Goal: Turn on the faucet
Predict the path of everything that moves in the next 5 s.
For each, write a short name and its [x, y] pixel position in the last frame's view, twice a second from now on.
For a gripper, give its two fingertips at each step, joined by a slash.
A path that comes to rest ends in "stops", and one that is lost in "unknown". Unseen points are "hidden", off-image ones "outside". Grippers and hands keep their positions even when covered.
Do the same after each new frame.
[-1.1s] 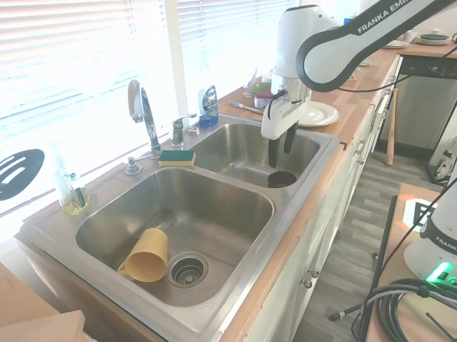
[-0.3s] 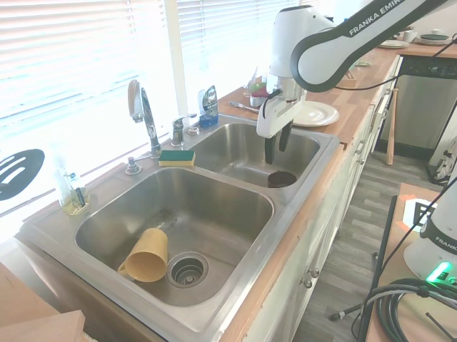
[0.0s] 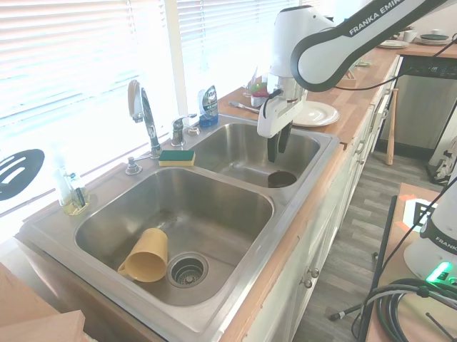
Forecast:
gripper: [283, 152]/[273, 162] [282, 154]/[277, 159] [268, 148]/[267, 149] [234, 140]/[234, 140] [219, 138]/[219, 138] [198, 125]/[198, 125] [188, 116]/[188, 116] [182, 107]/[182, 107] [197, 127]/[197, 127] [229, 137]/[229, 137] [273, 150]/[273, 150]

